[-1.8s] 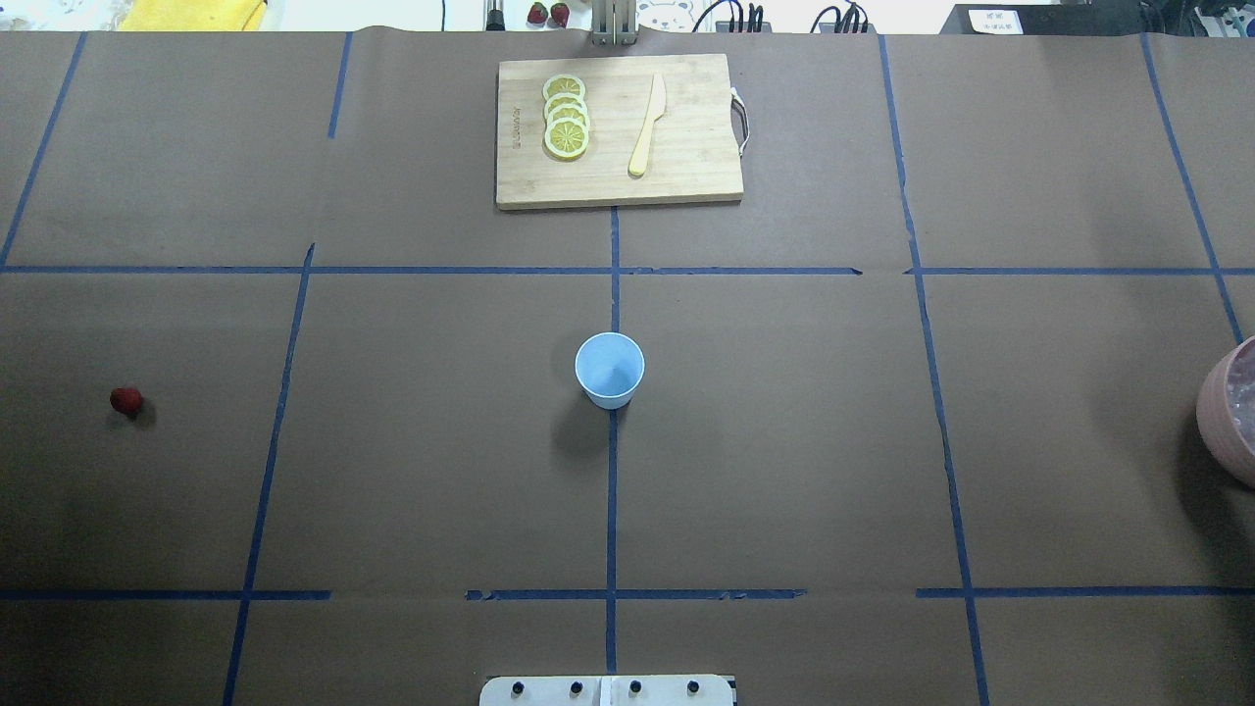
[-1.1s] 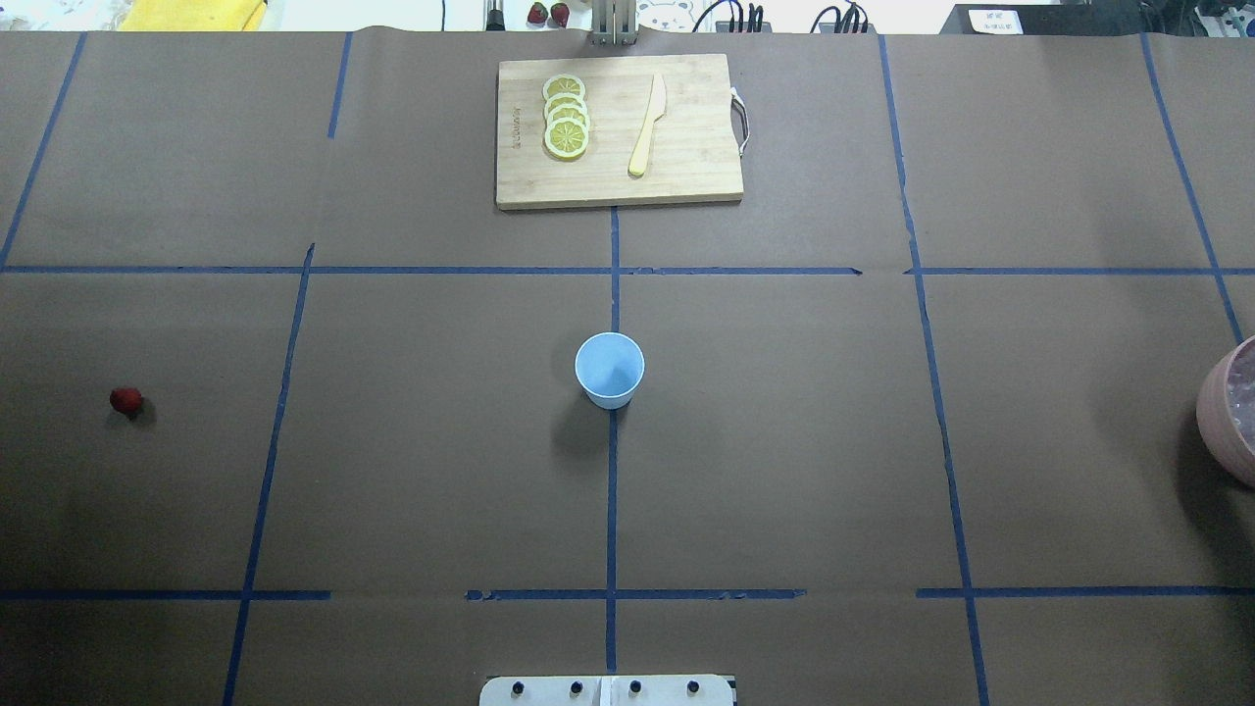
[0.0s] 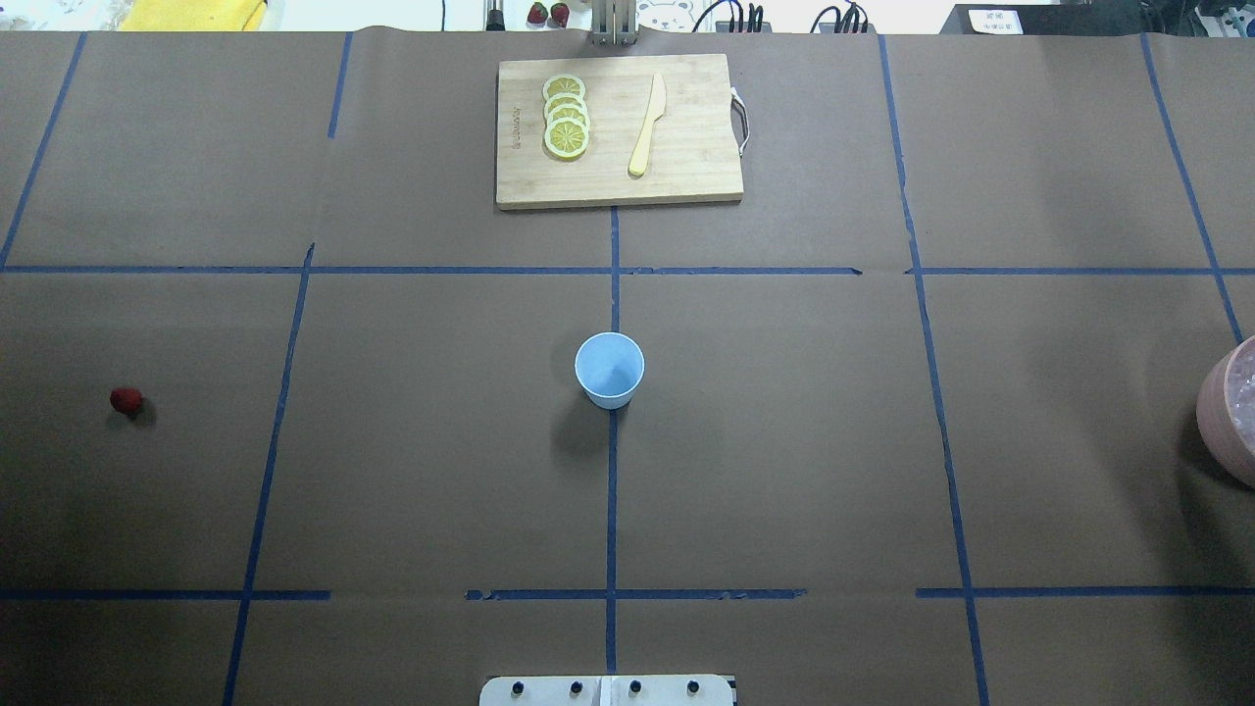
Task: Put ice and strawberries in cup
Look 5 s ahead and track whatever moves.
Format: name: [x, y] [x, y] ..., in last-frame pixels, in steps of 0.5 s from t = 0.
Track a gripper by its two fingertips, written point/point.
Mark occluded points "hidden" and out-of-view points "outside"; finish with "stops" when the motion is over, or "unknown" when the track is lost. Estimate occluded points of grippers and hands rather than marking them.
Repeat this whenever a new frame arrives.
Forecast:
clear ice cube: hidden [1245, 200] [1092, 184] [906, 224] [773, 274] [664, 317] hidden hidden hidden hidden hidden
robot's right gripper: outside outside [1111, 182]/[1132, 175] [888, 224]/[911, 220] [714, 303]/[737, 300] [637, 338]/[658, 333] [599, 343]/[620, 339] [596, 354]/[617, 349] [582, 366]/[631, 355] [592, 315]/[673, 300] [760, 269]/[843, 247]

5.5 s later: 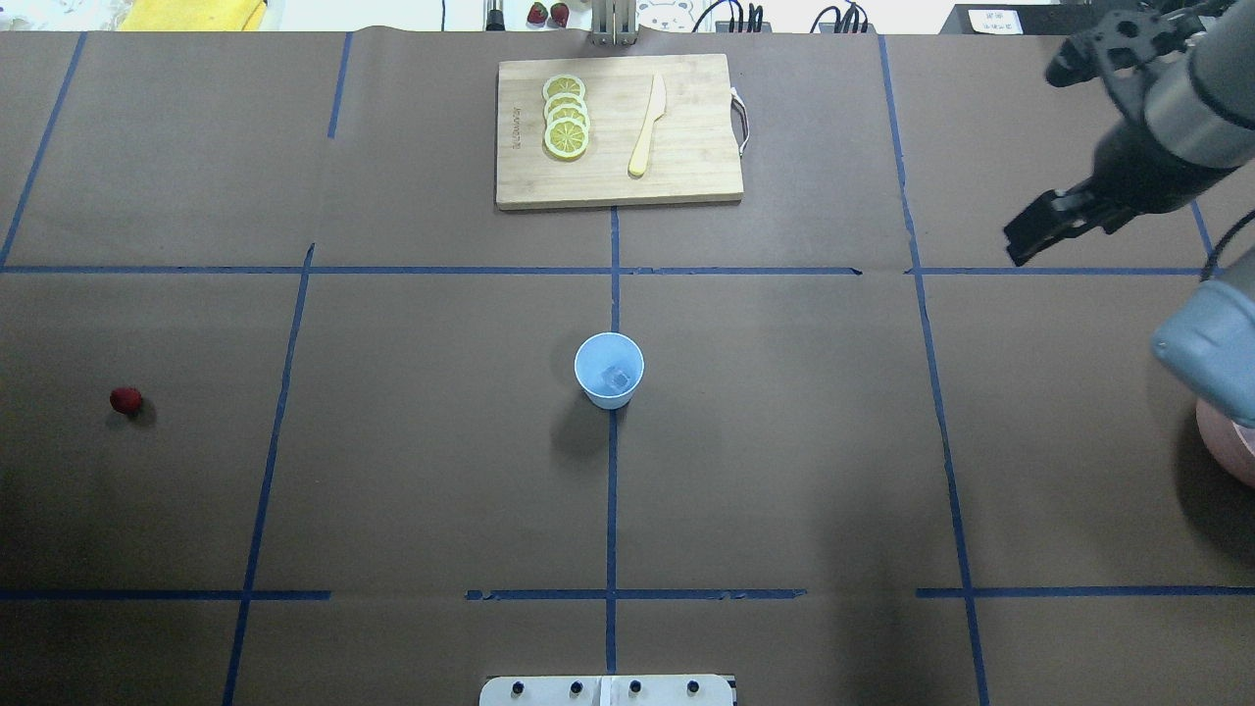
robot's right gripper: [1005, 258]/[1089, 229] [1212, 299]/outside outside outside outside outside outside outside outside outside outside

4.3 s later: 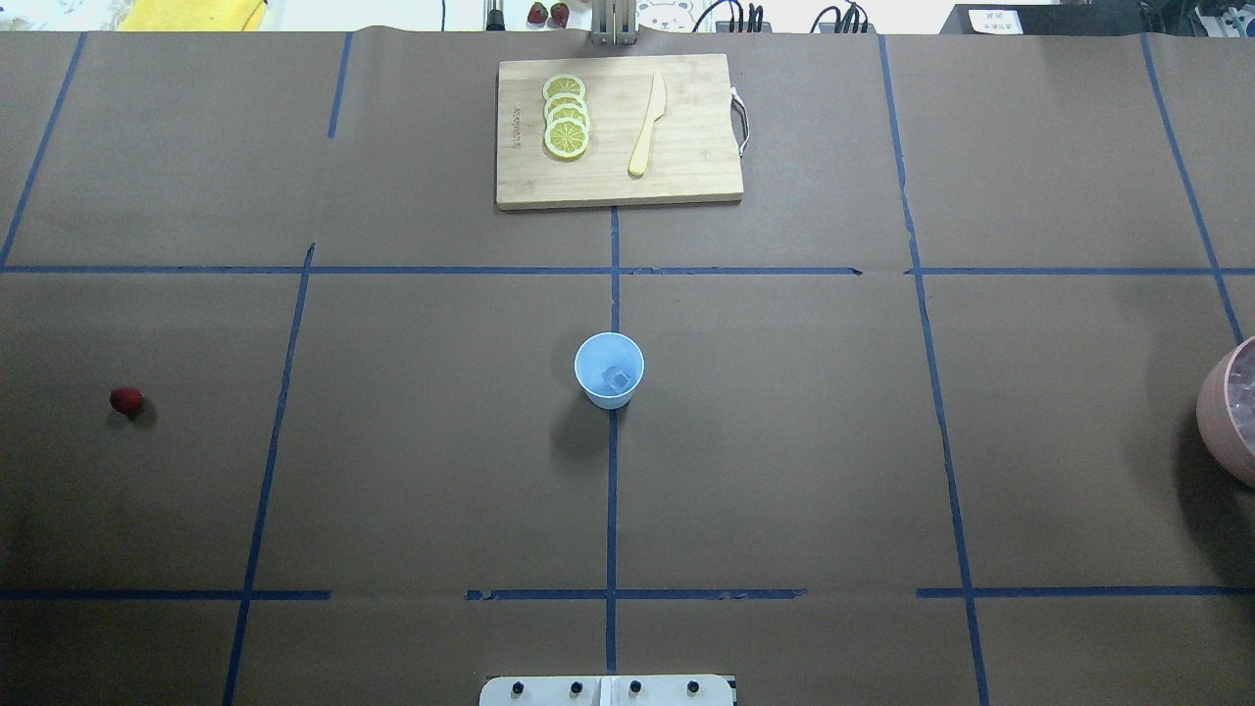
clear ice cube: hidden hidden hidden hidden hidden hidden hidden hidden [945, 244] [728, 321] [658, 347]
robot's right gripper: outside outside outside outside outside outside outside [1176, 226]/[1193, 218] [936, 248]/[956, 242] [718, 324]/[739, 321] [615, 363]/[635, 359]

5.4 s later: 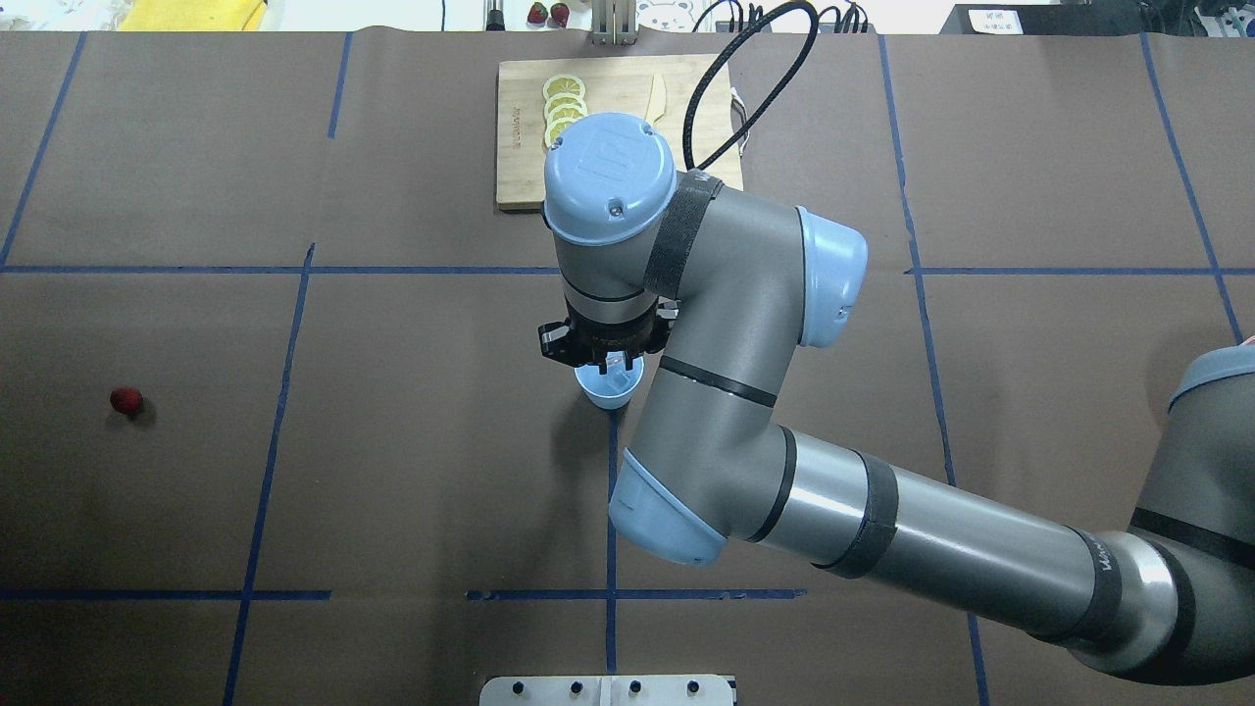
robot's right gripper: [599, 362]/[618, 358] [597, 365]/[615, 361] [597, 370]/[622, 365] [583, 373]/[633, 364] [589, 358]/[647, 348] [732, 298]/[820, 281] [954, 269]/[1043, 240] [1122, 285]/[1202, 249] outside outside outside

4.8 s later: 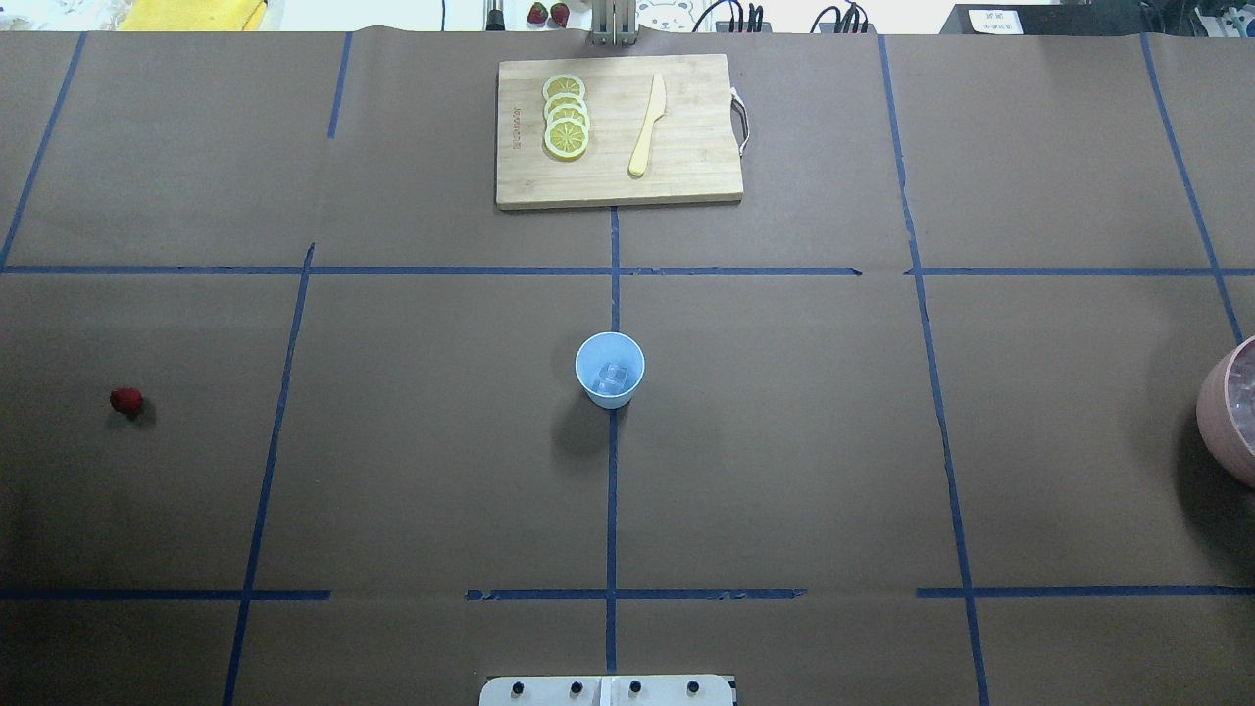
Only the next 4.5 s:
robot's right gripper: outside outside outside outside outside outside outside outside outside [1119, 224]/[1138, 213]

